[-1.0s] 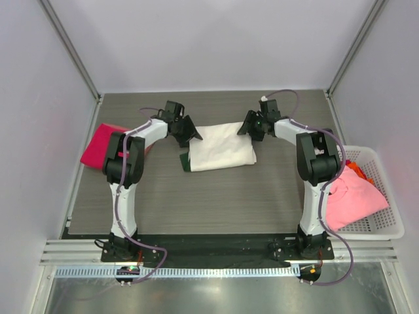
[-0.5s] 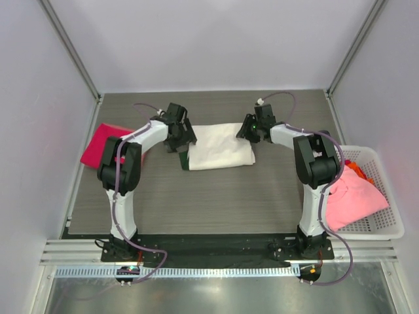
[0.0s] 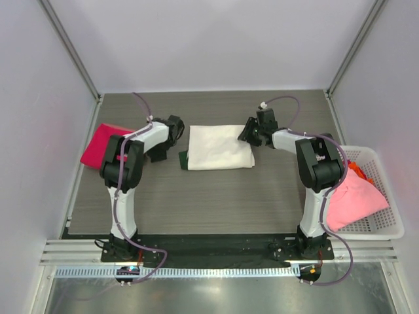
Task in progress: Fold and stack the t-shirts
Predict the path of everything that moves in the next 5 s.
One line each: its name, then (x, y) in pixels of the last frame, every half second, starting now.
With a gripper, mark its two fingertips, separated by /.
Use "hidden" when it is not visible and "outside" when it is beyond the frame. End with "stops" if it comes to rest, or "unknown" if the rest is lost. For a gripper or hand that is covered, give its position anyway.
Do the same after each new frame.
folded white t-shirt with green trim: (218, 148) (221, 147) (225, 146) (227, 145) (227, 145) (224, 148) (206, 155) (163, 157) (140, 158) (140, 156) (141, 154)
folded red t-shirt stack: (117, 150) (127, 150) (138, 151) (143, 151) stops
robot's left gripper: (138, 160)/(151, 160) (143, 162)/(143, 162) (168, 151)/(184, 148) (185, 134)/(203, 126) (201, 137)/(216, 131) (213, 134)/(214, 134) (195, 133)/(195, 133) (125, 142)/(126, 142) (114, 146)/(114, 146) (112, 154)/(120, 145) (95, 141)/(112, 125)
robot's right gripper: (239, 139)/(245, 141) (243, 141)/(244, 142) (252, 139)/(259, 143) (251, 136)/(264, 144) (249, 136)/(258, 141) (249, 138)/(250, 138) (226, 144)/(226, 144) (177, 138)/(178, 138) (162, 145)/(163, 145) (160, 133)/(165, 134) (172, 138)/(186, 139)

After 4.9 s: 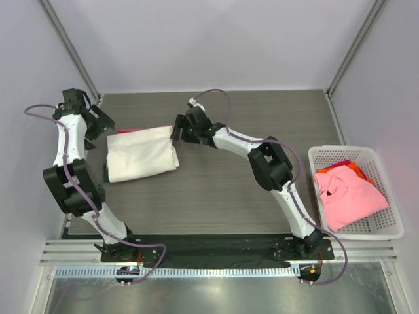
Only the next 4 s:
folded white t-shirt with green trim: (141, 154) (141, 154) (141, 153) (141, 153) (141, 153) (141, 154) (132, 155) (121, 157) (113, 158)
folded red t-shirt stack: (143, 151) (143, 151) (143, 151) (143, 151) (143, 151) (143, 151) (137, 152) (128, 153) (122, 153)
robot's left gripper: (97, 146)/(113, 130) (110, 144)/(126, 129) (123, 156)/(134, 139) (126, 137)/(141, 122) (186, 136)/(204, 130) (184, 152)/(198, 148) (153, 158)/(165, 150) (169, 156)/(190, 152) (161, 176)/(180, 174)
robot's right gripper: (171, 138)/(185, 139) (164, 137)/(167, 137) (166, 150)/(166, 150) (201, 147)/(201, 147) (235, 148)/(235, 148) (243, 153)/(244, 154) (246, 154)/(246, 154) (257, 161)/(271, 163) (256, 173)/(276, 175)

